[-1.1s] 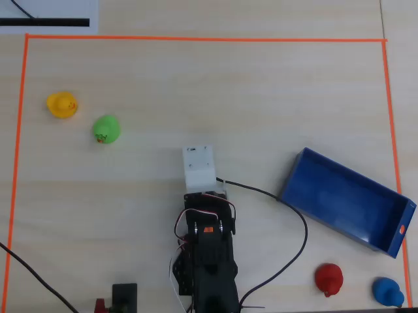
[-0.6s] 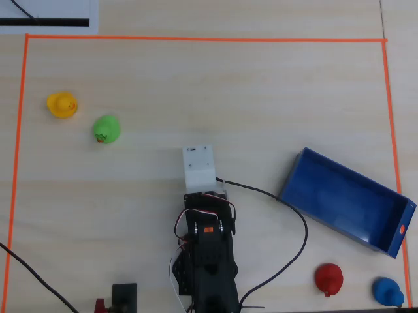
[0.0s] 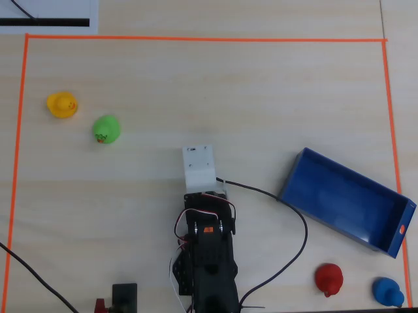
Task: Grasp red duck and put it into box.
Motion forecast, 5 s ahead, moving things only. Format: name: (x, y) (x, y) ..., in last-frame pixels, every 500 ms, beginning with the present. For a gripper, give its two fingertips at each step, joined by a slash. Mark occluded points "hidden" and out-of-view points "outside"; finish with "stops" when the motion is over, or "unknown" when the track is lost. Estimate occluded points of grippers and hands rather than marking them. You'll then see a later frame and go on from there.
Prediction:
gripper: (205, 194)/(205, 194) (205, 194)/(205, 194) (205, 194)/(205, 194) (205, 194)/(205, 194) (205, 194)/(205, 194) (205, 194)/(205, 194) (219, 147)/(219, 147) (372, 123)/(372, 123) (377, 294)/(377, 279) outside/(338, 285) outside/(336, 287)

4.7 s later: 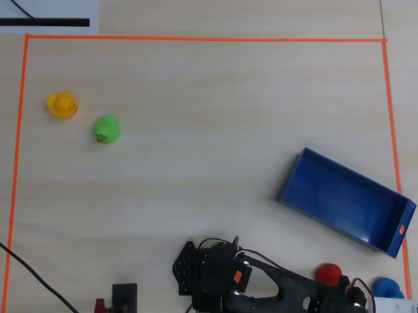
red duck: (329, 279) (329, 287) (329, 295) (347, 274) (359, 226) (356, 194) (353, 196) (344, 199) (334, 202) stops
gripper: outside/(342, 292) outside/(334, 288) outside/(332, 308) (335, 305)/(335, 300) (379, 209)/(378, 204) (360, 209)/(359, 204) (362, 209)/(360, 198) (367, 197)/(366, 191) (238, 157)/(238, 157) (210, 185)/(210, 185) (202, 192)/(202, 192)

